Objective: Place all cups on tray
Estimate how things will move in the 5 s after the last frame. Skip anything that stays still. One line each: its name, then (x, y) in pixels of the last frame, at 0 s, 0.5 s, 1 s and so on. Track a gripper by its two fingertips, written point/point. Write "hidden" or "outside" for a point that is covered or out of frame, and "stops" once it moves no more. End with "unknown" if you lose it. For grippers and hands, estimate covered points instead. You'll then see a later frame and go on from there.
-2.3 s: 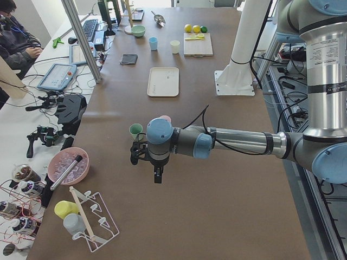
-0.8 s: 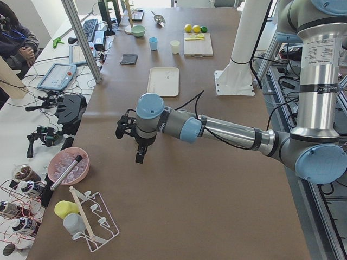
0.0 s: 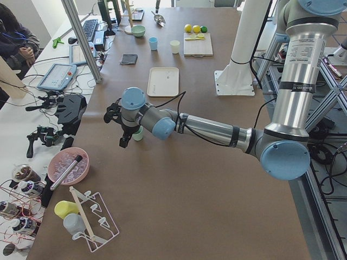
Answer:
green cup: (136, 132) (136, 132) (136, 132) (137, 128) (139, 112) (144, 97) (151, 86) (156, 85) stops
robot's left gripper: (125, 145)/(134, 130) (125, 140)/(132, 127) (128, 143)/(135, 132) (134, 138)/(135, 136) (134, 121)/(134, 121) (142, 98)/(142, 97) (151, 89)/(151, 88) (157, 86)/(157, 86) (151, 84)/(153, 77) (149, 86)/(152, 76) (149, 86)/(152, 76)
robot's right gripper: (157, 14)/(158, 9) (154, 24)/(155, 18) (155, 25)/(156, 20) (155, 25)/(156, 20) (155, 25)/(156, 20) (155, 26)/(156, 21) (155, 29)/(156, 24) (156, 30)/(157, 25) (154, 33)/(155, 28) (153, 37)/(154, 33) (154, 41)/(155, 39)

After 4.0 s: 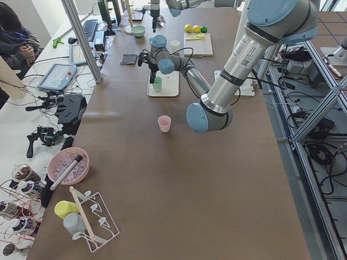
pink cup: (164, 123) (164, 123) (164, 123) (164, 123) (164, 123) (164, 123) (164, 123) (164, 123) (164, 118) (165, 108) (165, 99)
blue cup: (153, 44) hidden hidden hidden (151, 50) (153, 56) (157, 64) (160, 69) hidden hidden hidden
robot's left gripper: (151, 84)/(153, 77) (149, 86)/(152, 76) (149, 86)/(152, 76) (145, 88)/(149, 78) (146, 107)/(151, 96) (150, 121)/(156, 109) (152, 125)/(158, 114) (154, 130)/(160, 119) (158, 134)/(164, 124) (163, 128)/(163, 126) (162, 106)/(162, 105)
robot's right gripper: (154, 33)/(156, 28) (153, 37)/(154, 32) (154, 41)/(155, 39) (153, 41)/(153, 40) (151, 43)/(151, 43) (158, 57)/(158, 56) (162, 64)/(162, 64) (158, 64)/(161, 60) (154, 48)/(159, 43) (156, 38)/(159, 33) (162, 36)/(164, 31)

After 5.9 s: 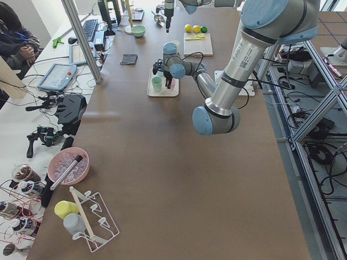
cream cup: (175, 47) (175, 47) (175, 47) (175, 47) (173, 50) (171, 56) (171, 64) (171, 68) stops
robot's left gripper: (169, 89)/(169, 89) (165, 88)/(167, 82) (158, 85)/(161, 75) (157, 85)/(160, 75) (151, 87)/(155, 77) (140, 100)/(147, 90) (136, 107)/(144, 97) (135, 112)/(142, 101) (131, 122)/(139, 111) (125, 151)/(135, 137) (130, 182)/(138, 164)
robot's right gripper: (167, 33)/(169, 28) (169, 36)/(171, 31) (174, 43)/(175, 37) (176, 46)/(176, 42) (173, 47)/(173, 47) (172, 55)/(172, 55) (173, 61)/(173, 61) (170, 63)/(172, 61) (161, 54)/(166, 50) (157, 35)/(160, 30) (157, 14)/(158, 8)

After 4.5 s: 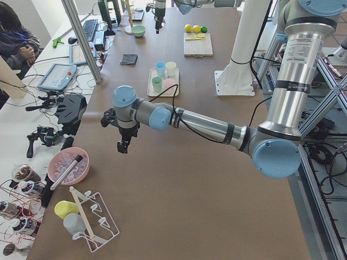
robot's left gripper: (125, 153)/(135, 138) (130, 183)/(138, 165) (138, 188)/(144, 169) (139, 181)/(145, 162) (140, 181)/(146, 162) (140, 181)/(146, 162) (139, 180)/(146, 161) (139, 181)/(145, 162) (140, 184)/(146, 164) (145, 191)/(151, 171) (145, 194)/(151, 175)
robot's right gripper: (157, 34)/(160, 29) (158, 13)/(158, 7) (166, 4)/outside (174, 6)/(174, 1) stops

